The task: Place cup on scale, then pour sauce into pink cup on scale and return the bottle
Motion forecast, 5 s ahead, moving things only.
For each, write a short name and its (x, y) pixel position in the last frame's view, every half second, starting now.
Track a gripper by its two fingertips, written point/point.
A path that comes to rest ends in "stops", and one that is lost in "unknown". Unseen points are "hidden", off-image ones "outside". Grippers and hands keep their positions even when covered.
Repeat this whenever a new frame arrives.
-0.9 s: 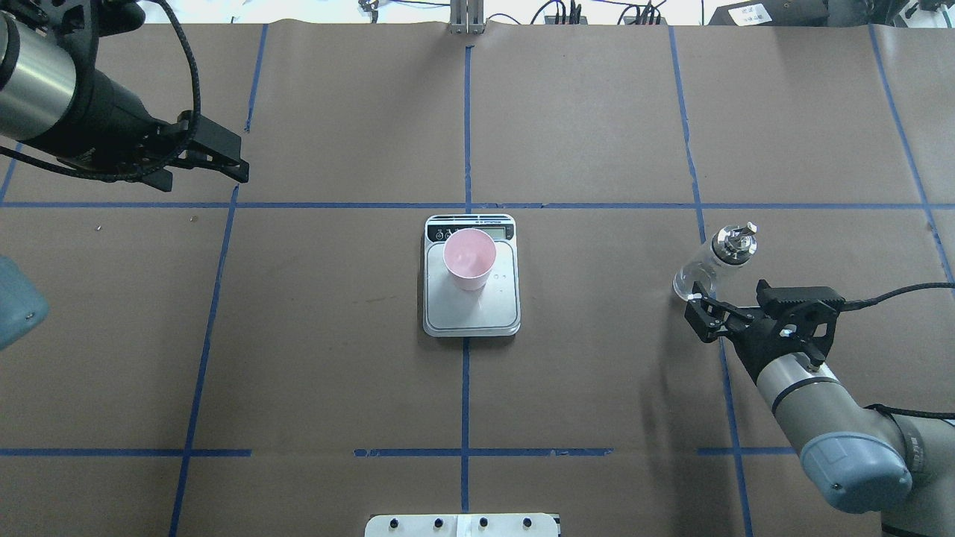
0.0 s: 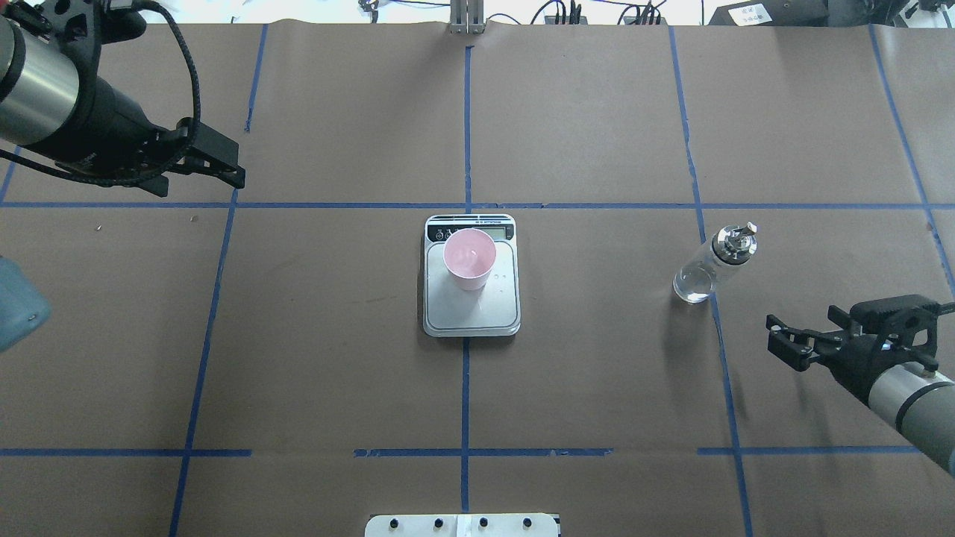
robot's left gripper: (170, 188)/(240, 180) (169, 187)/(239, 180) (142, 178)/(211, 180) (8, 129)/(78, 146) outside outside outside outside outside outside outside
robot's right gripper: (770, 317)/(827, 309) (829, 283)/(887, 271) (900, 223)/outside outside outside outside outside outside outside outside outside

